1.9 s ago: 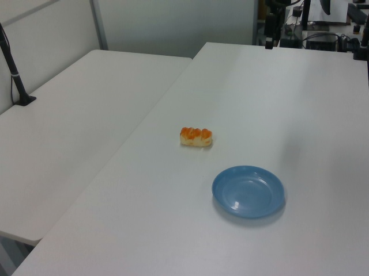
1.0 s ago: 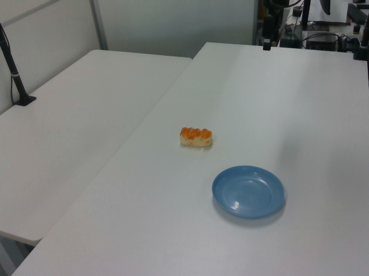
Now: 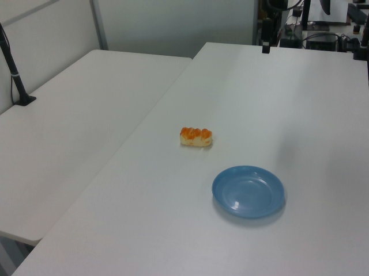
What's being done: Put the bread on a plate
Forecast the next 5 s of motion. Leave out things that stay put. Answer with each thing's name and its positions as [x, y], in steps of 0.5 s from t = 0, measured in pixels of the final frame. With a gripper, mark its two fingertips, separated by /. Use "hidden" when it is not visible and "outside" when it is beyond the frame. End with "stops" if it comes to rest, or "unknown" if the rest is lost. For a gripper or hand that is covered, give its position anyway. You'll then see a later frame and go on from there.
orange-topped bread roll: [196, 137] [196, 137] [196, 137] [196, 137] [196, 137] [196, 137] [196, 137] [195, 135] [192, 122] [218, 126] [242, 153]
gripper: [272, 46]/[266, 55] [272, 48]/[265, 57] [259, 58]/[253, 67] [241, 87]/[232, 97] [221, 107]/[210, 117] [210, 125]/[198, 137] [209, 132]/[197, 146] [206, 136]/[199, 144] [201, 123]/[196, 129] [225, 121]/[222, 129] [253, 148]/[248, 158]

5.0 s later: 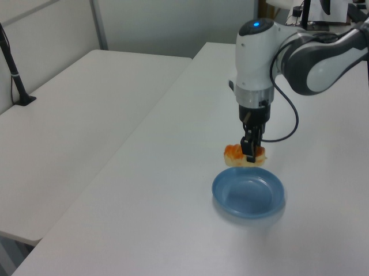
orange-topped bread roll: [244, 156] [244, 174] [244, 187] stops
gripper: [255, 150]/[250, 160] [257, 172]/[250, 181] [256, 186]/[250, 196] [257, 183]/[248, 199] [259, 178]/[245, 198] [257, 132]/[241, 150] [276, 77]/[264, 93] [290, 26]/[278, 35] [282, 22]/[274, 32] [277, 26]/[268, 35] [275, 31]/[266, 40]

